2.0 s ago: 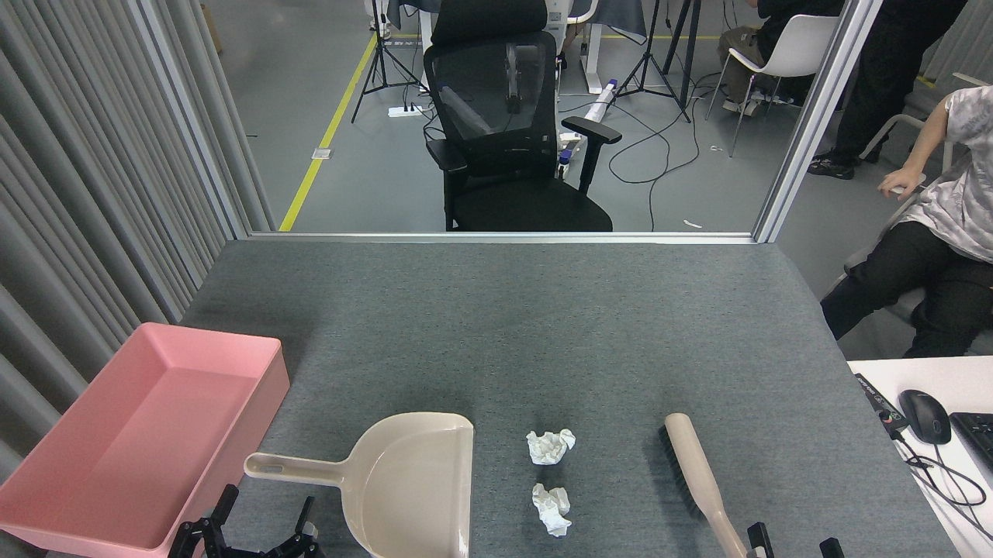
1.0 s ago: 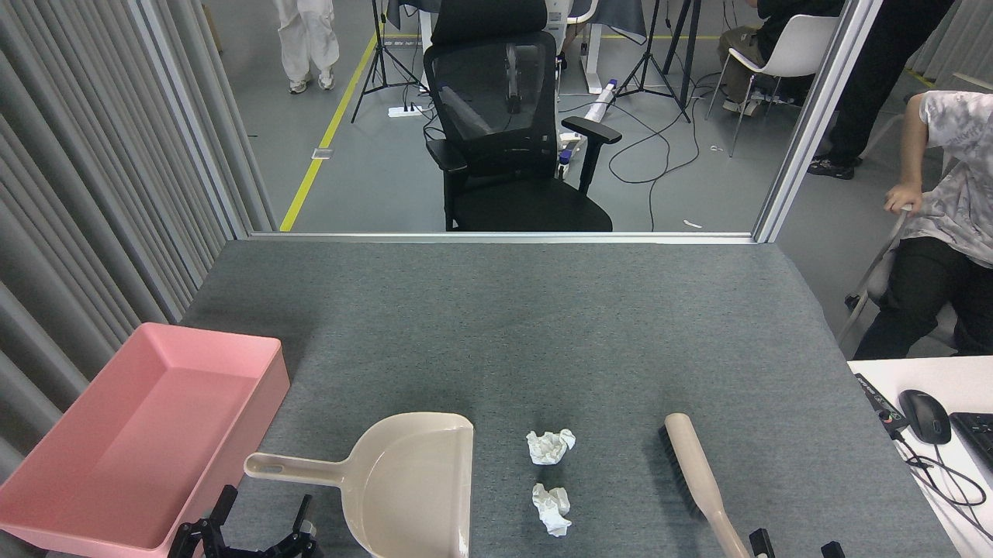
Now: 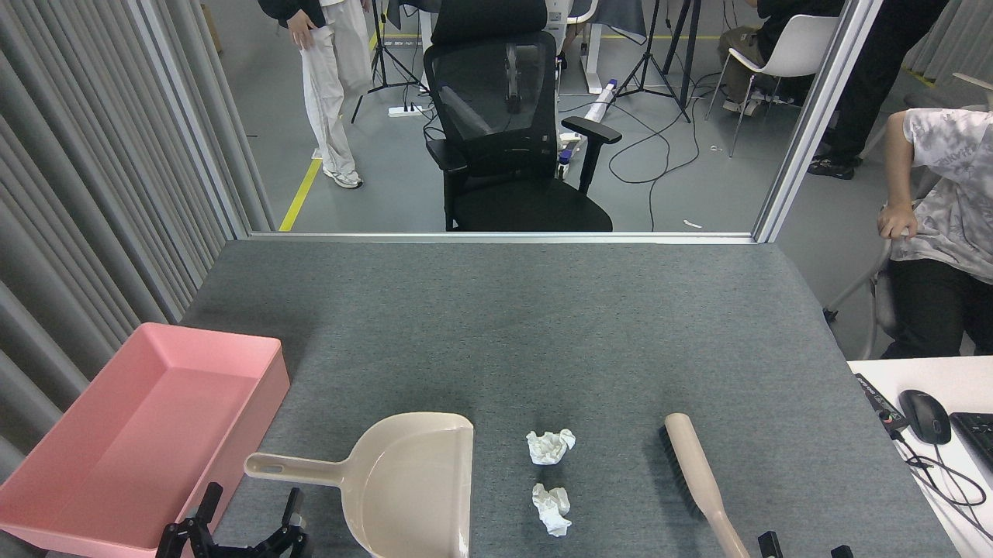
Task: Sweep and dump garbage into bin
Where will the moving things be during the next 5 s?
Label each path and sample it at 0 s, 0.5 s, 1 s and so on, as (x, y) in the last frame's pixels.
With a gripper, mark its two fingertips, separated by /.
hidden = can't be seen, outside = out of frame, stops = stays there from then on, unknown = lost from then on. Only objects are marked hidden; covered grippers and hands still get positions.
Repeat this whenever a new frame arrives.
left gripper: (214, 485)/(295, 490) (199, 496)/(257, 479) (218, 512)/(265, 486) (253, 498)/(289, 471) (259, 471)/(291, 446) (269, 472)/(304, 447) (270, 467)/(307, 437) (263, 462)/(299, 428) (268, 457)/(297, 429) (281, 446)/(295, 428) (282, 445)/(295, 428)
right gripper: (768, 535)/(841, 549) (765, 536)/(840, 549) (768, 546)/(844, 556) (770, 553)/(844, 556) (770, 555)/(844, 556) (768, 555)/(843, 556) (765, 555)/(840, 556) (766, 556)/(841, 556) (765, 556)/(839, 556) outside outside

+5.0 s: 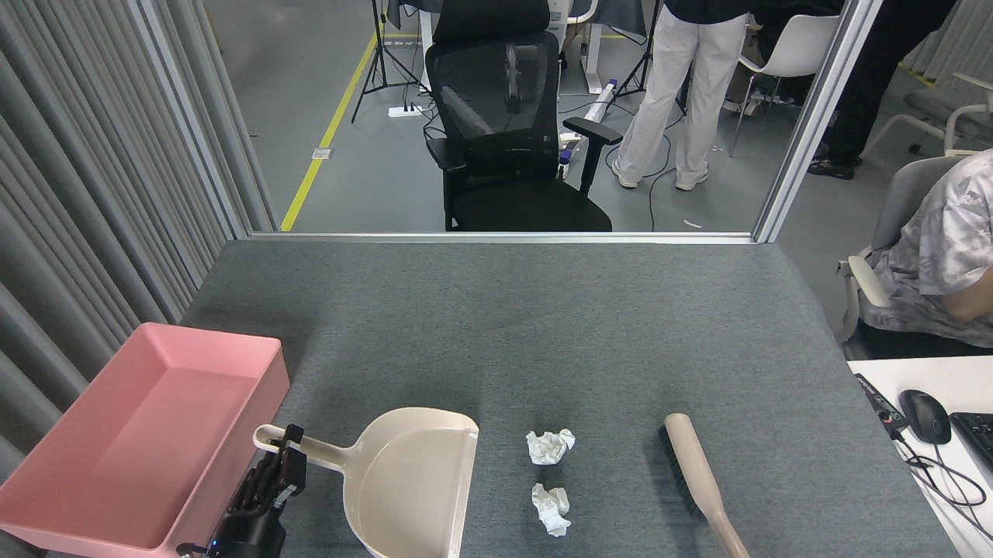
beige hand brush: (700, 487) (700, 487) (700, 487) (707, 487) (706, 486) (675, 482) (597, 495) (503, 497) (422, 471) (494, 446) (602, 457)
crumpled white paper ball: (549, 446) (549, 446) (549, 446) (549, 446) (549, 446) (549, 446) (538, 449) (464, 462) (392, 486) (366, 493) (367, 489)
crumpled white paper ball: (551, 508) (551, 508) (551, 508) (551, 508) (551, 508) (551, 508) (544, 510) (477, 519) (420, 515) (398, 512) (398, 509)
right gripper: outside outside outside (729, 548)/(769, 554) (724, 549)/(751, 552) (696, 547)/(721, 547) outside outside (419, 535)/(444, 527) (509, 520)/(534, 515) (610, 531)/(635, 530)

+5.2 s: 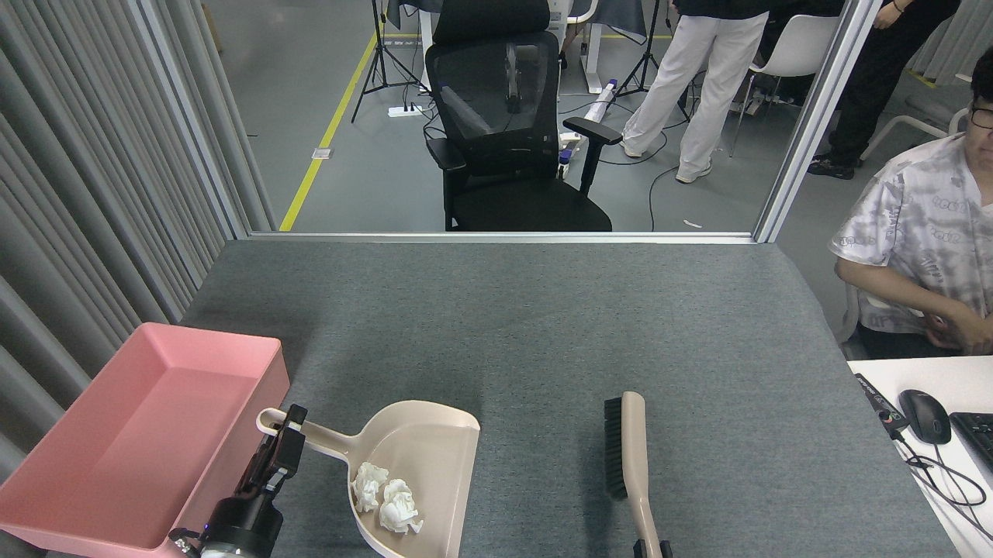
beige dustpan: (400, 471) (401, 471) (401, 471) (402, 470) (404, 471) (404, 472) (385, 452) (307, 413) (167, 380) (62, 374) (31, 390)
beige hand brush: (631, 468) (633, 472) (633, 475) (633, 477) (633, 481) (632, 484) (628, 491) (627, 494) (614, 490) (605, 489) (605, 488)
crumpled white paper ball: (368, 487) (372, 487) (374, 487) (375, 485) (378, 488) (380, 486) (367, 464) (289, 431) (148, 402) (44, 397) (78, 428)
crumpled white paper ball: (399, 507) (404, 511) (406, 512) (406, 510) (410, 512) (414, 510) (406, 485) (335, 447) (198, 415) (95, 411) (111, 457)
left gripper: (287, 425)/(298, 408) (284, 423)/(293, 407) (285, 422)/(295, 407) (287, 419)/(297, 404) (288, 421)/(299, 406) (282, 424)/(289, 410) (249, 413)/(257, 399) (154, 393)/(160, 379) outside outside outside

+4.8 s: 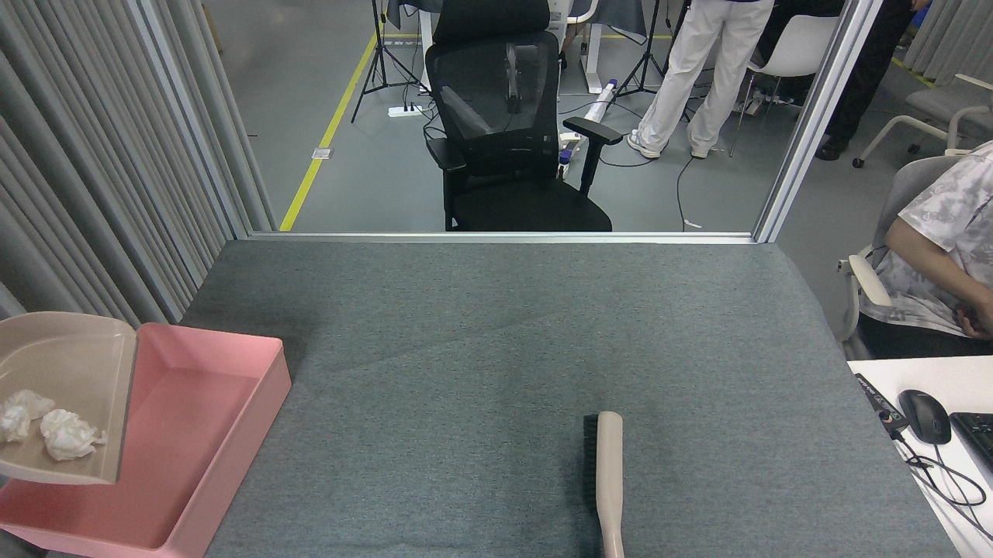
beige dustpan: (34, 395) (26, 383) (85, 319) (266, 386) (379, 445) (452, 488) (416, 493) (407, 502) (401, 506) stops
beige hand brush: (605, 488) (605, 488) (607, 488) (655, 478) (707, 476) (714, 479) (706, 479) (702, 483) (729, 506) (742, 517) (743, 518)
crumpled white paper ball: (20, 415) (167, 448) (198, 416) stops
crumpled white paper ball: (68, 436) (176, 489) (178, 493) (178, 493) (178, 493) (178, 493) (178, 493) (178, 493) (178, 493) (172, 493) (163, 493)
left gripper: outside outside outside (109, 318)/(119, 301) (247, 375)/(256, 361) (337, 429)/(345, 415) (292, 449)/(300, 435) (278, 476)/(286, 461) (260, 501)/(278, 475) (197, 524)/(232, 496) (109, 523)/(167, 503)

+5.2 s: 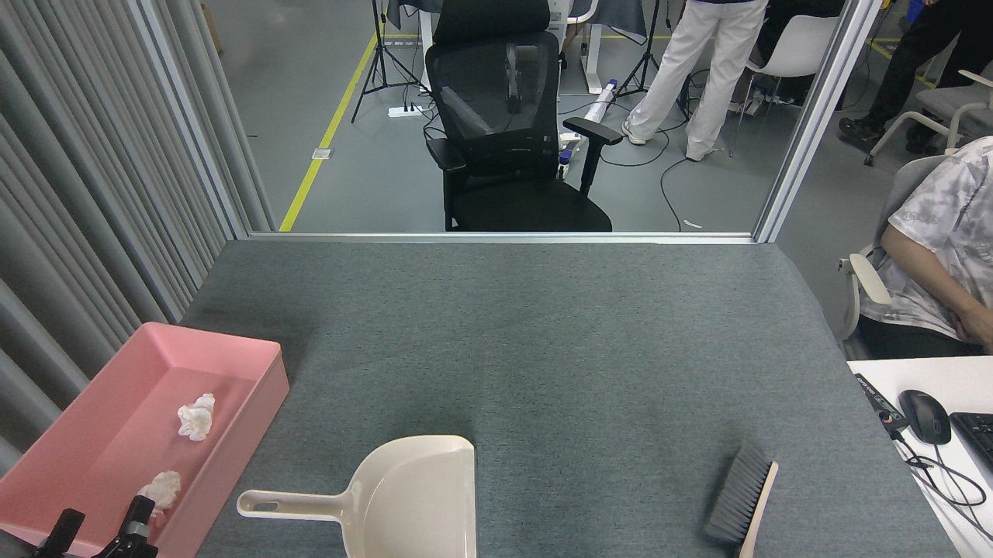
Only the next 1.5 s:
left gripper: (73, 513)/(143, 499) (77, 454)/(156, 451) (158, 445)/(237, 458) (199, 477)/(273, 496)
right gripper: outside outside (718, 539)/(799, 546) (731, 516)/(811, 527)

